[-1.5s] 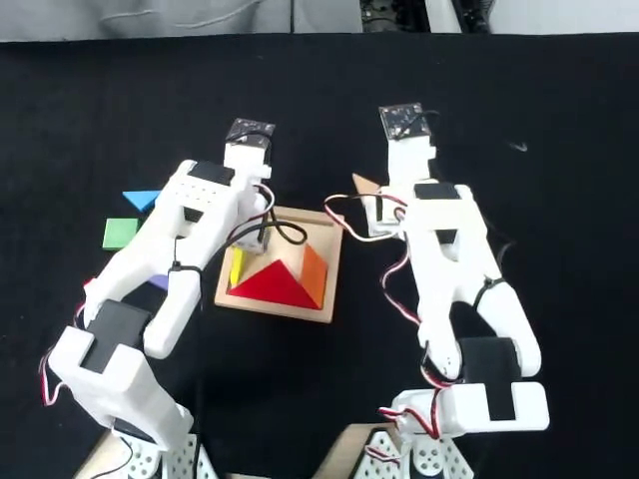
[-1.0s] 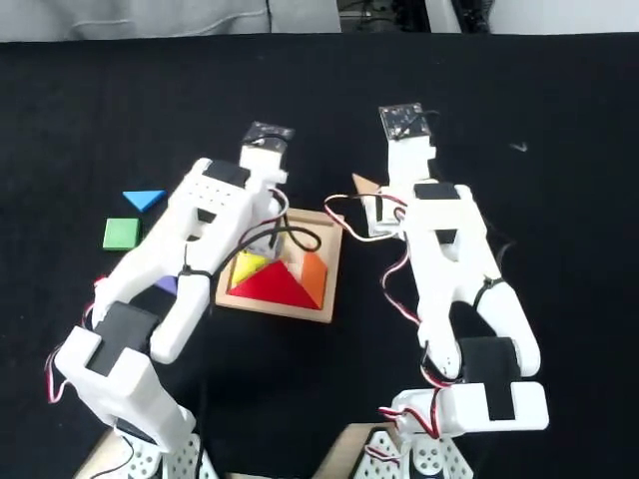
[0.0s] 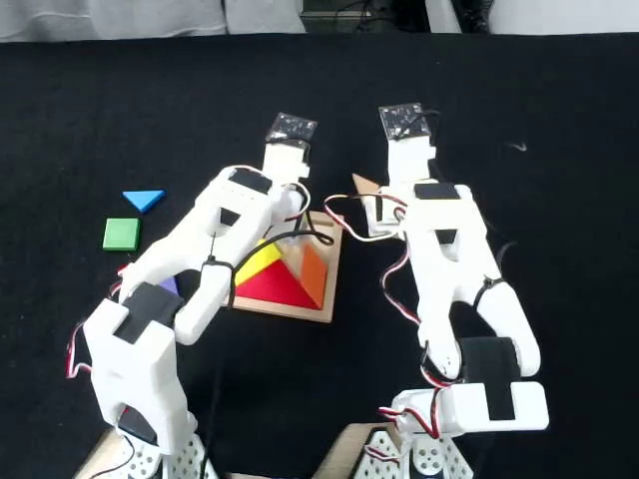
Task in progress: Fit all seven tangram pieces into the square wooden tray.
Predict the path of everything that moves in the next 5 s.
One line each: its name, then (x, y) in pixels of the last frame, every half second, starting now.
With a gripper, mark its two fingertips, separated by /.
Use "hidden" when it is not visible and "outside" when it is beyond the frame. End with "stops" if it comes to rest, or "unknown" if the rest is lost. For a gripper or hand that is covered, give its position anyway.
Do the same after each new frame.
large yellow triangle: (251, 255) (249, 256) (248, 256) (240, 260) stops
small blue triangle: (144, 199) (144, 199) (144, 199) (144, 199) (144, 199) (144, 199) (144, 199) (144, 199) (145, 195) (151, 186) (187, 185)
left gripper: (262, 232)/(285, 234) (191, 220)/(215, 219) (120, 208)/(145, 204) (80, 249)/(103, 242) (113, 228)/(143, 218) (120, 206)/(149, 196) (125, 192)/(151, 189) (128, 189)/(145, 206) (132, 186)/(142, 211) (142, 180)/(148, 200) (178, 180)/(184, 202)
right gripper: (387, 226)/(401, 226) (376, 233)/(390, 231) (365, 239)/(379, 237) (333, 242)/(347, 237) (365, 230)/(379, 227) (364, 237)/(378, 234) (363, 242)/(377, 239) stops

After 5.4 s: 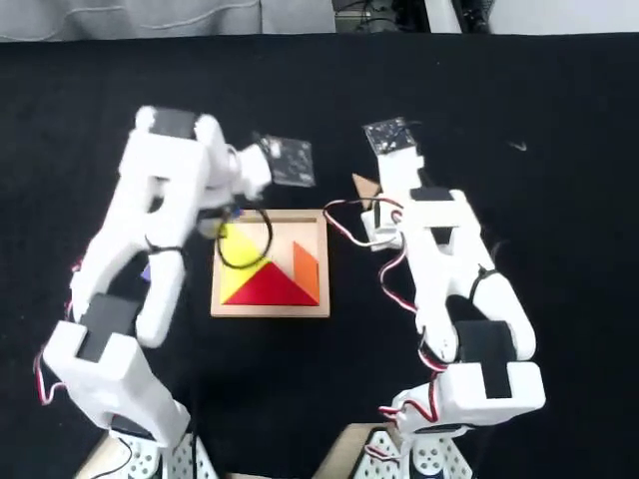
small blue triangle: (226, 213) (235, 217) (245, 222) (255, 227) (257, 229) (257, 230) (249, 226) stops
left gripper: (217, 210)/(222, 234) (225, 214)/(230, 238) (234, 218)/(238, 241) (243, 222)/(246, 245) (245, 221)/(251, 245) (246, 220)/(257, 243) (246, 220)/(262, 238) (238, 208)/(254, 229) (194, 180)/(215, 197) (164, 214)/(200, 216) (135, 248)/(185, 235)
right gripper: (381, 238)/(395, 237) (386, 236)/(400, 234) (391, 233)/(405, 231) (396, 231)/(410, 229) stops

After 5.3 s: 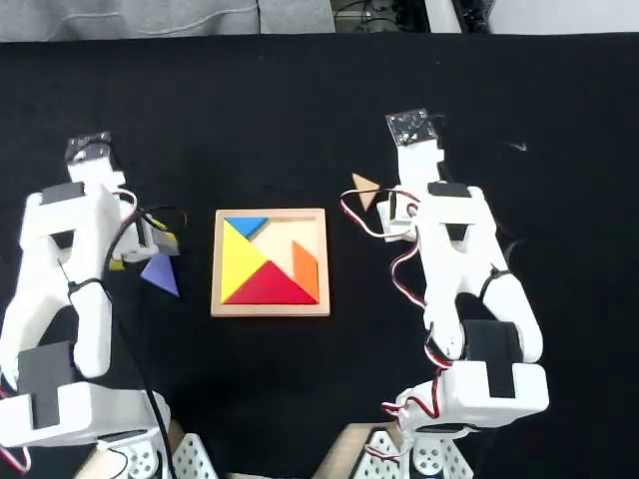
left gripper: (117, 268)/(177, 246) (87, 294)/(148, 267) (129, 280)/(185, 258) (132, 279)/(173, 259) (134, 266)/(174, 246) (130, 279)/(179, 251) (130, 295)/(179, 263) (133, 295)/(175, 265) (138, 288)/(181, 260) (144, 278)/(191, 255) (145, 284)/(196, 259)

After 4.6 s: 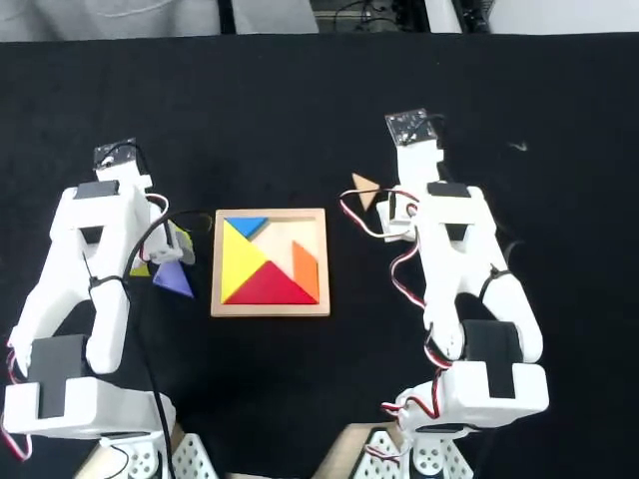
purple triangle: (173, 276) (170, 273) (177, 274) (177, 274) (176, 271) (173, 271) (172, 271) (168, 274) (174, 294) stops
left gripper: (145, 275)/(193, 253) (146, 286)/(197, 261) (152, 290)/(199, 266) (152, 286)/(192, 258) (150, 276)/(185, 250) (149, 275)/(188, 249) (136, 280)/(182, 252) (142, 279)/(182, 255) (151, 279)/(181, 255) (92, 266)/(122, 248) (74, 258)/(108, 242)

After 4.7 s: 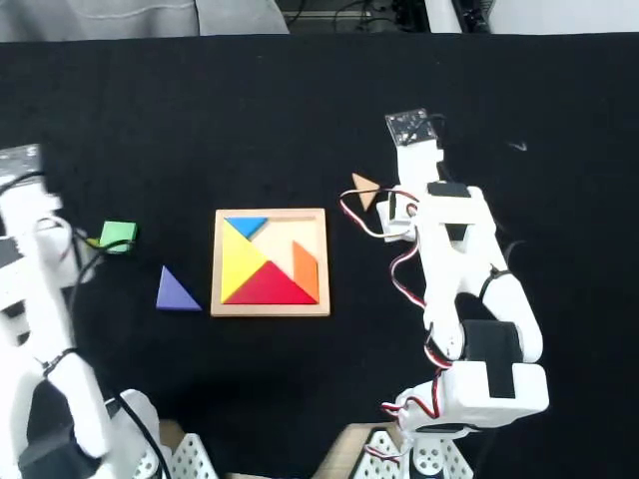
green square: (118, 237) (117, 238) (117, 239) (116, 241) (113, 245) (109, 247) (100, 243) (101, 246) (122, 240) (205, 229) (253, 227)
left gripper: (68, 261)/(98, 245) (78, 255)/(115, 239) (88, 249)/(133, 233) (95, 244)/(144, 228) (90, 241)/(130, 226) (87, 248)/(131, 235) (90, 255)/(137, 242) (89, 253)/(123, 239) (111, 243)/(143, 227) (195, 233)/(222, 222) (243, 233)/(268, 225)
right gripper: (396, 231)/(410, 229) (396, 231)/(410, 229) (396, 231)/(410, 229) (396, 231)/(410, 229) (396, 231)/(410, 229) (396, 231)/(410, 229) (396, 231)/(410, 229) (396, 231)/(410, 229) (396, 231)/(410, 229) (406, 231)/(420, 229) (412, 231)/(426, 230)

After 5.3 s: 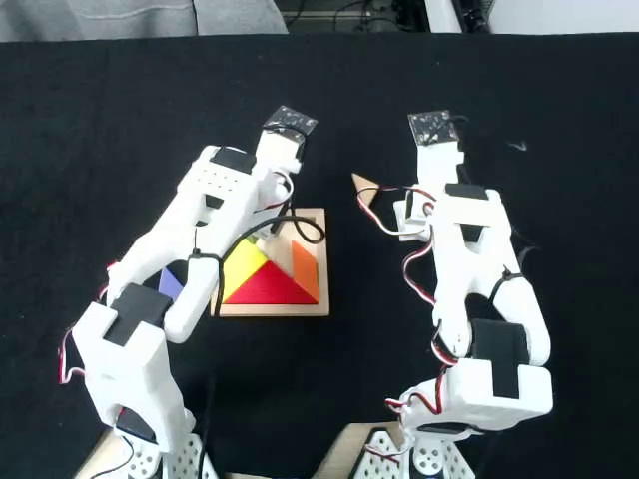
green square: (259, 229) (259, 227) (259, 233) (260, 229) (264, 233) (267, 236) (270, 238) (272, 239) (269, 238) stops
left gripper: (248, 235)/(274, 228) (248, 233)/(275, 226) (248, 236)/(276, 232) (249, 233)/(280, 229) (256, 235)/(285, 234) (263, 238)/(291, 240) (266, 238)/(292, 243) (266, 237)/(290, 243) (245, 223)/(270, 226) (224, 210)/(250, 209) (156, 239)/(182, 235)
right gripper: (412, 231)/(426, 230) (412, 231)/(426, 230) (412, 231)/(426, 230) (412, 231)/(426, 230) (412, 231)/(426, 230) (412, 231)/(426, 230) (412, 231)/(426, 230) (412, 231)/(426, 230) (412, 231)/(426, 230) (412, 231)/(426, 230) (397, 217)/(411, 215)

